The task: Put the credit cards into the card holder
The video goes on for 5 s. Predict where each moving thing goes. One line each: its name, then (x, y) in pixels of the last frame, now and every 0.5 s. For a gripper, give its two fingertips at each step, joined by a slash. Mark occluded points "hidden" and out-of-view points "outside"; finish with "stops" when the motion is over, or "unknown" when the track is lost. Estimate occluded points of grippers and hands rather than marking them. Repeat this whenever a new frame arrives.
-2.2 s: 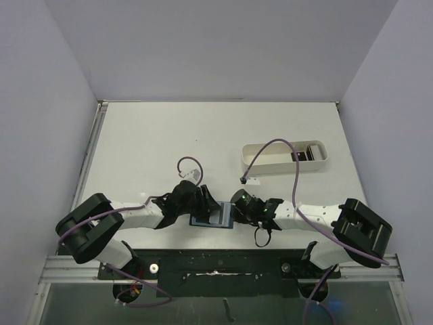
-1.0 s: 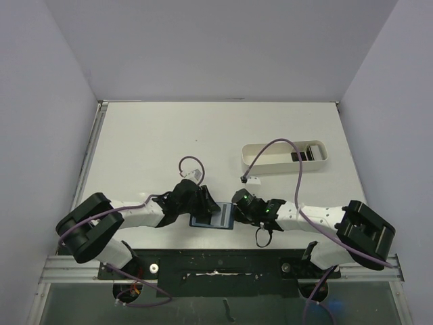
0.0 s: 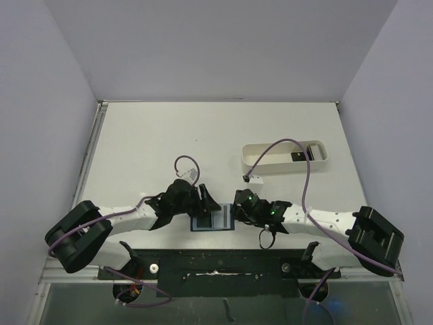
robot's left gripper: (211, 210)/(220, 208) (194, 210)/(202, 205) (192, 211)/(199, 206) (195, 213)/(201, 208) (195, 213)/(202, 208) (196, 212)/(202, 207) (200, 212)/(205, 208) (204, 212)/(207, 209) (211, 209)/(215, 206) (222, 214)/(226, 212) (214, 209)/(224, 206)
robot's right gripper: (232, 211)/(235, 211) (209, 206)/(212, 206) (204, 211)/(206, 211) (205, 211)/(207, 211) (208, 211)/(209, 211) (210, 213)/(211, 213) (211, 214)/(212, 214) (210, 213)/(213, 213) (219, 206)/(223, 206) (242, 193)/(247, 193) (278, 164)/(284, 165)

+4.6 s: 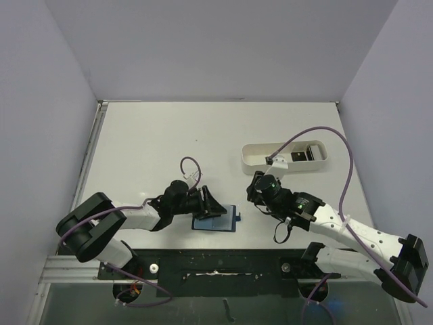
black credit card: (310, 153) hidden hidden (310, 153) (310, 153) (309, 153) (309, 152) (306, 144) (285, 143) (245, 167) (218, 194)
robot's left gripper: (222, 214)/(226, 212) (211, 204)/(222, 202) (189, 197)/(200, 193) (185, 201)/(196, 197) (184, 200)/(194, 195) (184, 200)/(194, 195) (184, 200)/(194, 195) (183, 200)/(193, 195) (189, 209)/(195, 206) (194, 214)/(195, 214) (197, 221)/(197, 221)
robot's right gripper: (249, 189)/(254, 189) (289, 155)/(295, 157) (312, 152)/(319, 153) (307, 148)/(315, 148) (310, 151)/(318, 151) (314, 148)/(317, 148) (312, 148)/(312, 148) (312, 140)/(312, 140) (289, 132)/(289, 132) (245, 160)/(245, 160) (220, 186)/(220, 186)

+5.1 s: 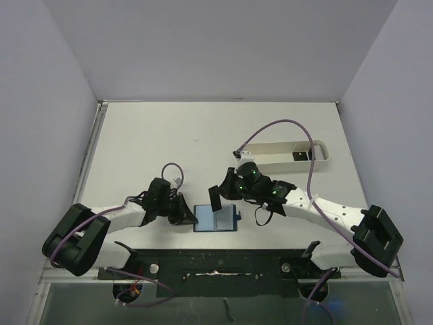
black credit card: (215, 198) (216, 207) (217, 213) (218, 215) (220, 215) (219, 216) (218, 216) (215, 216) (209, 217) (207, 217) (205, 217)
robot's right gripper: (218, 190)/(218, 190) (216, 198)/(216, 198) (220, 205)/(220, 205) (223, 207)/(223, 207) (225, 207)/(225, 207) (225, 208)/(225, 208) (223, 209)/(223, 209) (219, 209)/(220, 209) (213, 212)/(216, 213) (207, 212)/(210, 212) (206, 211)/(212, 211)

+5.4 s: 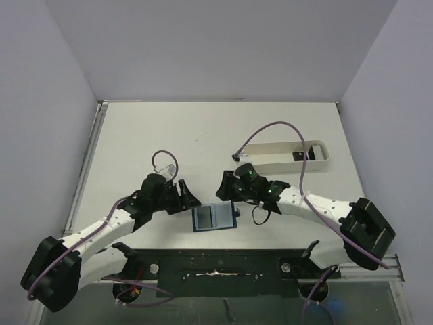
black credit card: (312, 153) hidden (312, 153) (312, 153) (312, 153) (311, 153) (310, 152) hidden hidden (232, 177) (210, 187)
robot's left gripper: (190, 206)/(200, 203) (182, 190)/(198, 190) (175, 190)/(193, 191) (173, 189)/(191, 190) (172, 189)/(190, 190) (172, 189)/(190, 190) (172, 189)/(190, 190) (171, 188)/(189, 189) (179, 192)/(194, 191) (191, 190)/(197, 186) (192, 186)/(196, 181)
robot's right gripper: (218, 193)/(224, 193) (268, 155)/(276, 156) (306, 149)/(314, 150) (314, 151)/(322, 151) (311, 156)/(320, 156) (316, 155)/(320, 154) (316, 153)/(317, 153) (304, 143)/(304, 143) (265, 151)/(265, 151) (233, 179)/(233, 179) (214, 188)/(214, 188)

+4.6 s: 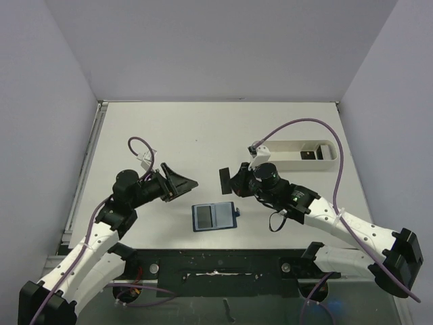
black credit card: (225, 181) (206, 188) (204, 188) (204, 190) (204, 191) (203, 193) (201, 199) (202, 203) (204, 206) (205, 211) (208, 214)
robot's left gripper: (191, 187)/(197, 183) (192, 186)/(196, 181) (194, 185)/(195, 181) (195, 183)/(196, 182) (195, 187)/(197, 184) (197, 185)/(197, 185) (196, 190)/(196, 190) (197, 193)/(197, 193) (199, 198)/(199, 198) (200, 202)/(200, 202) (204, 207)/(204, 207)
robot's right gripper: (229, 182)/(229, 182) (212, 189)/(212, 189) (209, 189)/(209, 189) (209, 191)/(209, 191) (211, 193)/(211, 193) (207, 194)/(208, 194) (218, 197)/(224, 198) (229, 199)/(237, 199) (227, 203)/(234, 202) (228, 209)/(233, 209) (228, 210)/(232, 210)

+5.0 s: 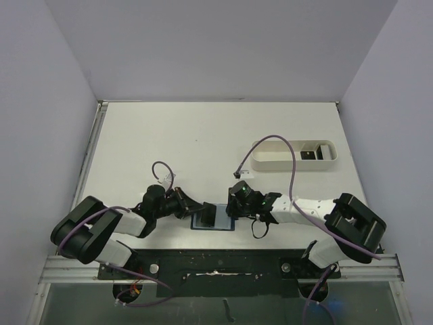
black credit card: (208, 214) (208, 215) (209, 216) (209, 216) (211, 215) (213, 215) (215, 216) stops
robot's left gripper: (204, 207)/(204, 207) (203, 208)/(203, 208) (203, 210)/(203, 210) (205, 209)/(205, 209) (207, 209)/(207, 209) (210, 208)/(210, 208) (209, 209)/(212, 207) stops
robot's right gripper: (228, 210)/(232, 210) (228, 210)/(232, 210) (228, 210)/(232, 210) (229, 210)/(233, 210) (228, 210)/(233, 210) (229, 213)/(232, 213) (232, 211)/(238, 212) (229, 219)/(238, 219) (236, 217)/(241, 216) (238, 216)/(238, 216) (237, 216)/(237, 216)

